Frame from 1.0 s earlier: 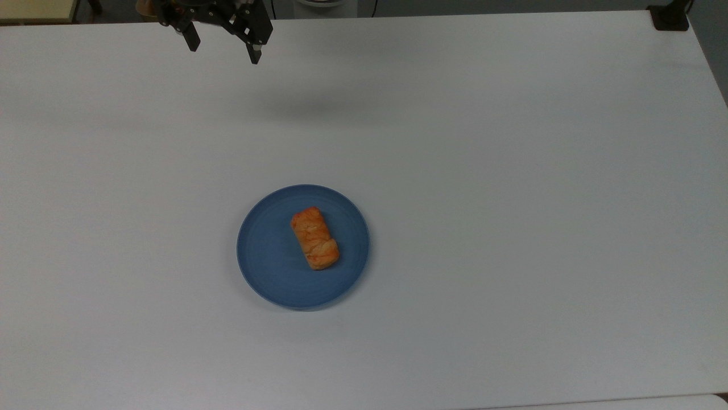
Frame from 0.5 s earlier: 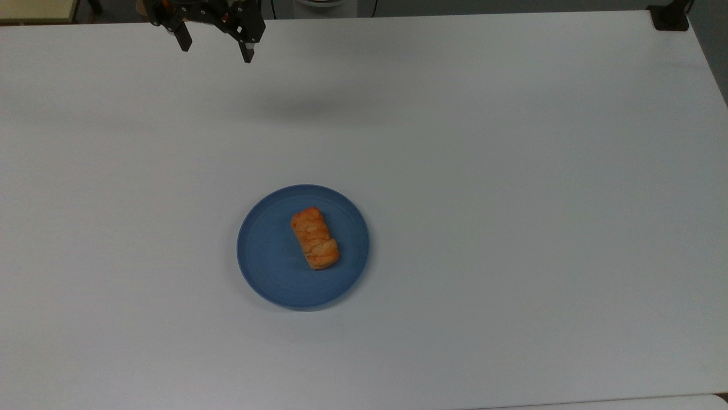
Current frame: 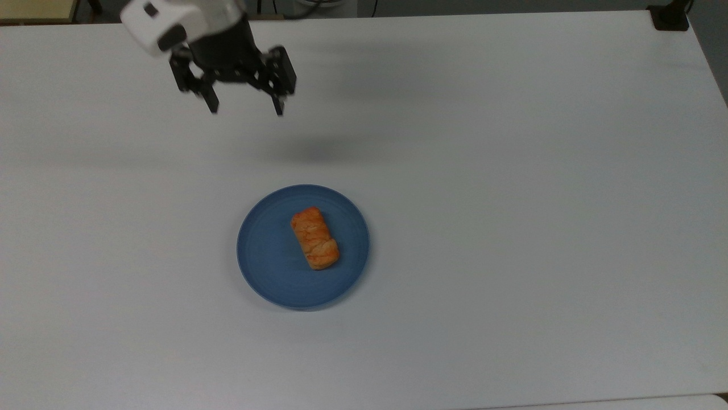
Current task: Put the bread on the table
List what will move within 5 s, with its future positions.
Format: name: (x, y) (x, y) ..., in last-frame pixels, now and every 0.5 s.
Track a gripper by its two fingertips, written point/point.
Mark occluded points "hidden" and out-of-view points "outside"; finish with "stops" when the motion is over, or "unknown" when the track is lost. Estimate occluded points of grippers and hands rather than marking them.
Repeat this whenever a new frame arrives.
golden bread roll: (315, 238) (315, 238) (315, 238) (317, 238) (316, 241) (300, 215) (253, 122) (247, 69) (258, 63) (269, 74) (274, 81)
gripper: (218, 107)/(277, 109) (266, 202)/(321, 200) (288, 232)/(339, 229) (298, 239)/(335, 236) (312, 241)/(320, 240) (298, 220)/(306, 220) (244, 117)/(251, 117) (241, 65)/(252, 66) (254, 60)/(263, 60) (265, 71)/(274, 71) (270, 79)/(279, 79)

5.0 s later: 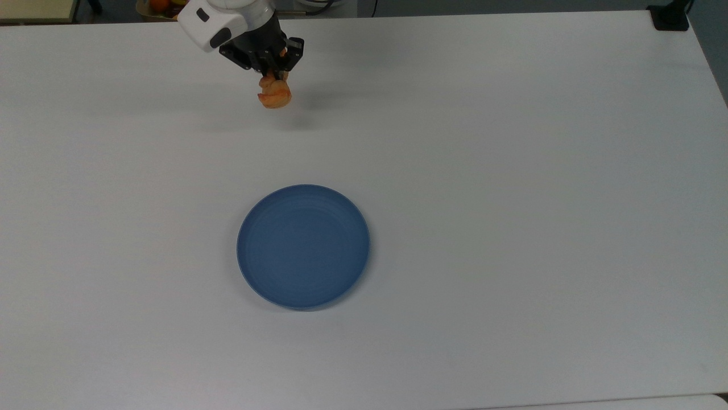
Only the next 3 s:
golden bread roll: (274, 82) (277, 91) (287, 100) stops
gripper: (270, 79)/(279, 79) (274, 86)/(282, 86) (283, 95)/(292, 96) (288, 101)/(299, 101) (280, 102)/(312, 105) (276, 101)/(317, 106) (270, 101)/(315, 107)

